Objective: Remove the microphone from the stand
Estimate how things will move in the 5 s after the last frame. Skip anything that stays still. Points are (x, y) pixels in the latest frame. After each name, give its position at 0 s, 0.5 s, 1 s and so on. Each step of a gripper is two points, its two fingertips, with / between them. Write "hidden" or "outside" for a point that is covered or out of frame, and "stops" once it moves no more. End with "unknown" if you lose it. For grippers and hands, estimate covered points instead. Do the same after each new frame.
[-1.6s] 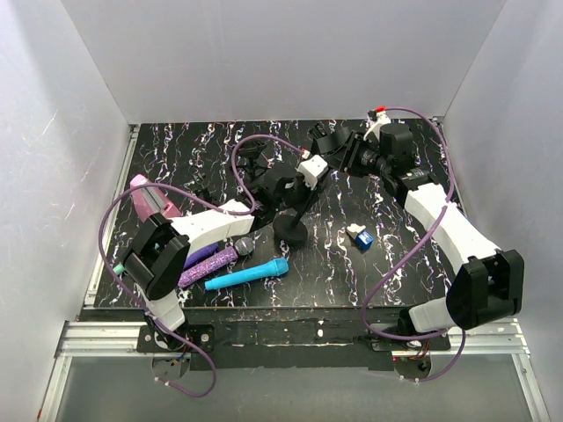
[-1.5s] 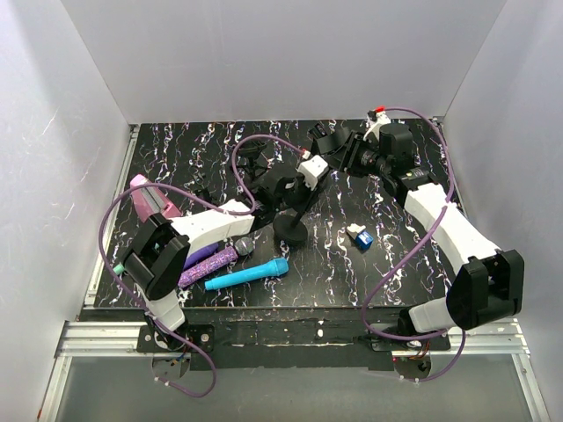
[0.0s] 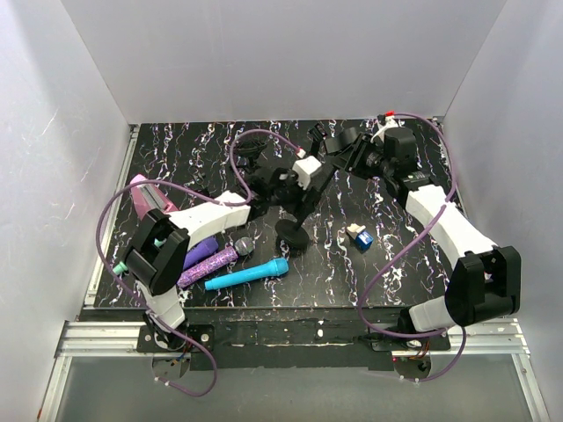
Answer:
black round-base microphone stand: (316, 193) (317, 192) (319, 192) (319, 192) (319, 192) (326, 190) (327, 194) (329, 197) (336, 189) stops
robot's left gripper: (301, 196)/(314, 209) (316, 202)/(320, 208) (322, 195)/(327, 199) (307, 190)/(319, 203) (321, 204)/(324, 208) (321, 192)/(327, 196) (309, 190)/(319, 202) (332, 207)/(336, 213) (336, 194)/(340, 198) (315, 189)/(326, 199) (337, 212)/(340, 216)
robot's right gripper: (333, 162)/(341, 165) (323, 165)/(329, 164) (342, 159)/(351, 164) (337, 161)/(346, 164) (327, 162)/(335, 163) (347, 159)/(356, 165) (341, 162)/(349, 166) (335, 163)/(343, 166) (359, 159)/(368, 165) (346, 156)/(354, 161) (339, 159)/(347, 163)

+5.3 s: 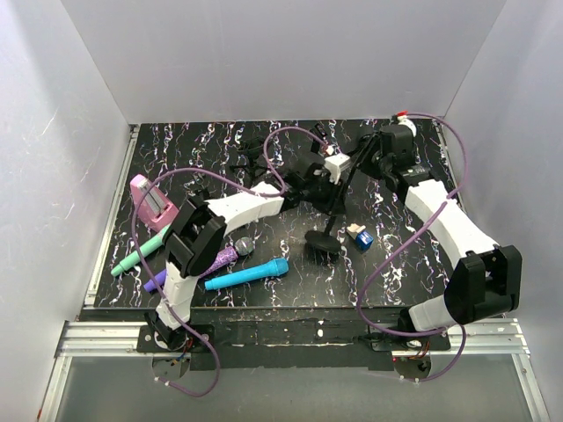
black round-base microphone stand: (340, 193) (333, 189) (333, 186) (343, 186) (335, 183) (326, 188) (320, 183) (336, 170) (353, 157) (358, 157) (357, 161)
robot's left gripper: (340, 208)/(345, 211) (326, 192)/(341, 204) (331, 196)/(336, 201) (339, 194)/(344, 197) (330, 189)/(342, 201) (315, 172)/(326, 187) (310, 151)/(320, 175) (309, 141)/(320, 165) (311, 136)/(323, 161) stops
robot's right gripper: (352, 160)/(361, 164) (354, 156)/(362, 161) (345, 154)/(353, 158) (354, 156)/(364, 160) (347, 154)/(357, 157) (332, 160)/(341, 159) (323, 160)/(330, 156) (342, 152)/(350, 148) (365, 131)/(374, 129) (367, 131)/(376, 130) (365, 133)/(384, 130)

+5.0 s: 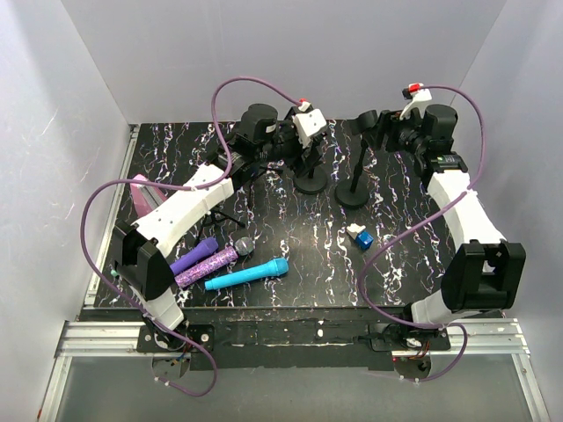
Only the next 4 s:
black round-base microphone stand: (357, 162) (356, 165) (356, 165) (356, 165) (356, 166) (356, 166) (356, 166) (355, 171) (354, 173)
robot's right gripper: (365, 133)/(385, 130) (367, 111)/(389, 106) (365, 108)/(375, 105) (367, 109)/(374, 108) (367, 116)/(372, 115) (367, 118)/(372, 117) (368, 118)/(373, 117) (365, 135)/(369, 133) (366, 135)/(388, 132)

